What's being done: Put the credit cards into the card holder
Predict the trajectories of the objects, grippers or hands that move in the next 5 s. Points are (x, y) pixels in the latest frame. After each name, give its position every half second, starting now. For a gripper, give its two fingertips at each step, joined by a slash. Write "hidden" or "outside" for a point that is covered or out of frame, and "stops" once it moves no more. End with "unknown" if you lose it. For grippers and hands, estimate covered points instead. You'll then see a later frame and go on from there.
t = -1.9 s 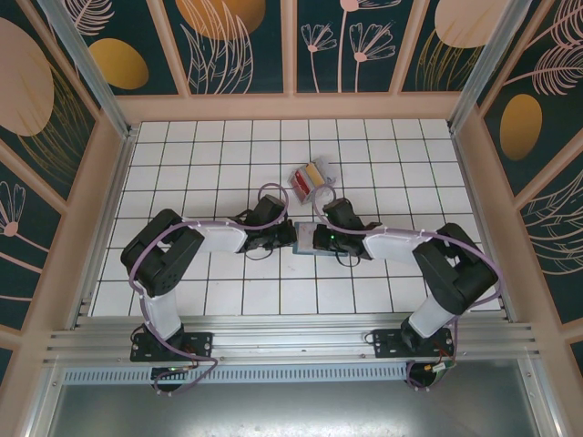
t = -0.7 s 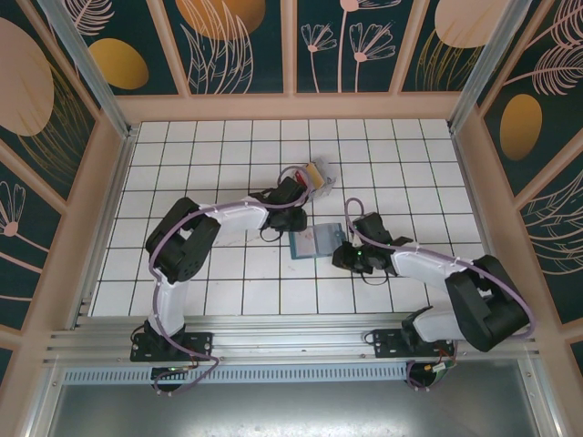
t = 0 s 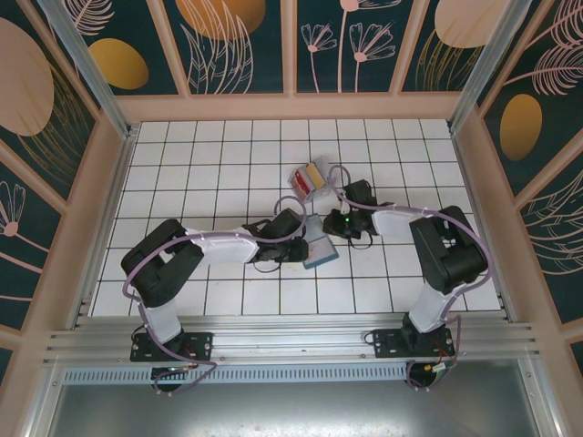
robot's left gripper: (297, 253)/(305, 253) (322, 267)/(329, 268) (296, 216)/(308, 215) (270, 199)/(284, 195) (289, 187)/(301, 182) stops
robot's right gripper: (325, 229)/(330, 230) (308, 227)/(312, 227) (314, 208)/(322, 208) (335, 164)/(349, 165) (325, 165)/(340, 165) (322, 169)/(338, 168) (323, 171)/(339, 169) (326, 170)/(342, 169) (326, 170)/(341, 169) (330, 165)/(343, 163) (330, 165)/(334, 165)

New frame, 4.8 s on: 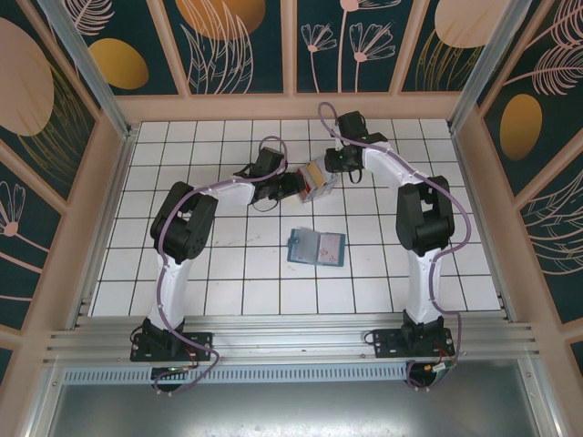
white patterned credit card: (324, 169) (326, 171) (327, 172) (329, 173) (328, 230) (327, 243) (326, 243) stops
robot's left gripper: (290, 190)/(301, 185) (290, 190)/(301, 185) (288, 192)/(299, 187) (283, 187)/(295, 182) (271, 226)/(283, 223) (279, 237)/(289, 237) (277, 243)/(287, 242) (278, 247)/(288, 246) stops
robot's right gripper: (331, 165)/(337, 164) (329, 163)/(329, 163) (332, 154)/(332, 154) (334, 173)/(334, 173) (331, 232)/(331, 232) (331, 246)/(331, 246) (329, 244)/(329, 244) stops

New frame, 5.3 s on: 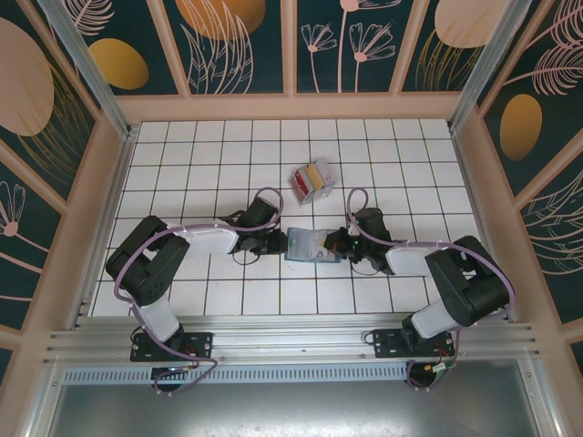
teal card holder: (312, 246) (312, 246) (312, 246) (312, 246) (312, 249) (312, 249) (312, 249) (316, 246) (322, 243) (325, 243) (327, 243)
white patterned credit card: (320, 242) (314, 243) (309, 243) (304, 244) (303, 245) (303, 245) (303, 245) (306, 243) (311, 240) (314, 239) (316, 239)
robot's left gripper: (280, 247)/(285, 247) (280, 247)/(285, 247) (280, 247)/(285, 247) (280, 247)/(285, 247) (280, 247)/(285, 247) (281, 247)/(285, 247) (282, 247)/(285, 246) (283, 246)/(283, 246) (283, 244)/(289, 244) (290, 238)/(305, 238) (296, 236)/(309, 236)
robot's right gripper: (324, 244)/(324, 244) (321, 242)/(321, 242) (313, 243)/(313, 243) (309, 243)/(311, 243) (316, 248)/(324, 250) (319, 249)/(320, 249) (314, 249)/(315, 249) (316, 248)/(317, 248) (326, 243)/(327, 243) (330, 242)/(331, 243) (331, 243)/(332, 243)

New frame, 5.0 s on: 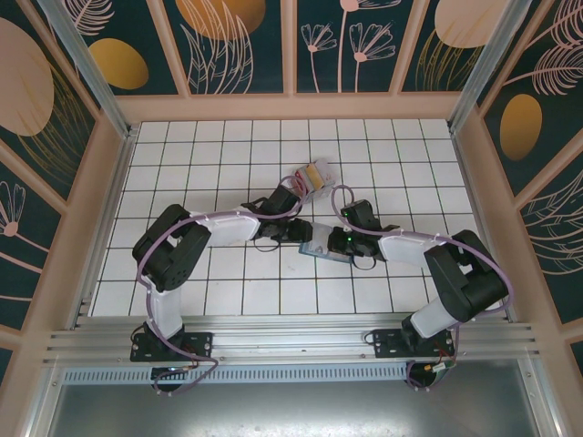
robot's left gripper: (296, 236)/(309, 236) (302, 236)/(302, 236) (308, 229)/(308, 229) (307, 233)/(307, 233) (304, 231)/(304, 231) (304, 231)/(304, 231) (304, 231)/(304, 231) (304, 231)/(304, 230) (294, 239)/(294, 239) (278, 248)/(290, 245) (276, 218)/(290, 215)
robot's right gripper: (331, 243)/(332, 243) (332, 243)/(333, 243) (331, 242)/(332, 242) (329, 241)/(331, 242) (326, 232)/(336, 234) (316, 238)/(326, 240) (317, 240)/(326, 242) (332, 243)/(341, 246) (322, 239)/(331, 240) (318, 242)/(326, 243) (325, 217)/(334, 219)

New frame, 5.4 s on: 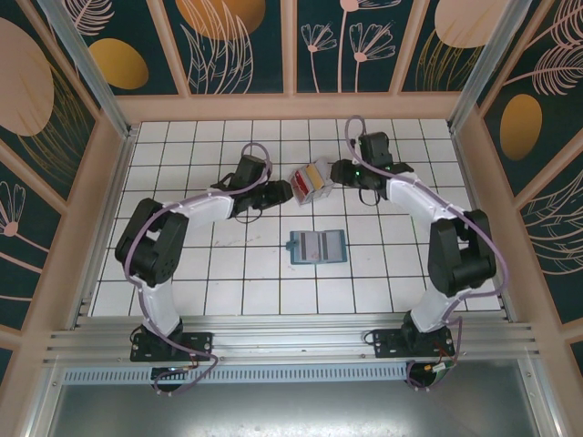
white credit card with black stripe: (322, 173) (322, 173) (322, 173) (322, 173) (322, 173) (323, 172) (324, 171) (325, 168) (329, 165) (332, 180) (330, 216)
robot's left gripper: (277, 198)/(290, 193) (285, 192)/(297, 186) (287, 192)/(299, 187) (288, 192)/(300, 187) (288, 191)/(300, 187) (288, 191)/(300, 186) (289, 191)/(300, 187) (289, 191)/(300, 187) (288, 192)/(300, 187) (279, 184)/(291, 178) (263, 230)/(275, 226)
robot's right gripper: (334, 173)/(345, 175) (325, 168)/(337, 169) (323, 170)/(335, 172) (323, 172)/(335, 173) (324, 171)/(336, 172) (325, 170)/(337, 171) (328, 166)/(337, 167) (330, 163)/(332, 163) (334, 151)/(335, 151) (341, 177)/(342, 177) (341, 230)/(341, 230)

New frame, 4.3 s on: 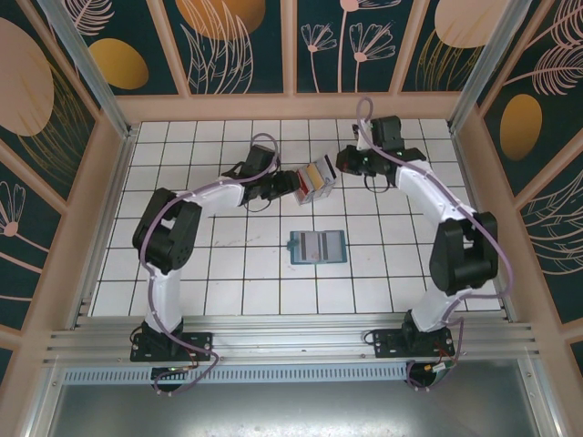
white credit card with black stripe: (332, 166) (331, 202) (329, 238) (327, 245) (326, 245) (324, 244) (321, 243) (319, 243) (318, 242) (316, 242) (313, 243)
robot's left gripper: (284, 189)/(297, 184) (268, 210)/(280, 206) (270, 241)/(280, 239) (275, 254)/(285, 251) (278, 253)/(288, 250) (281, 251)/(289, 249) stops
robot's right gripper: (337, 162)/(337, 162) (346, 208)/(346, 208) (331, 243)/(332, 243) (330, 244)/(330, 244) (329, 244)/(329, 244) (328, 243)/(328, 243) (325, 243)/(325, 243) (322, 242)/(322, 243) (319, 242)/(319, 242) (319, 242)/(319, 242) (310, 243)/(310, 244)

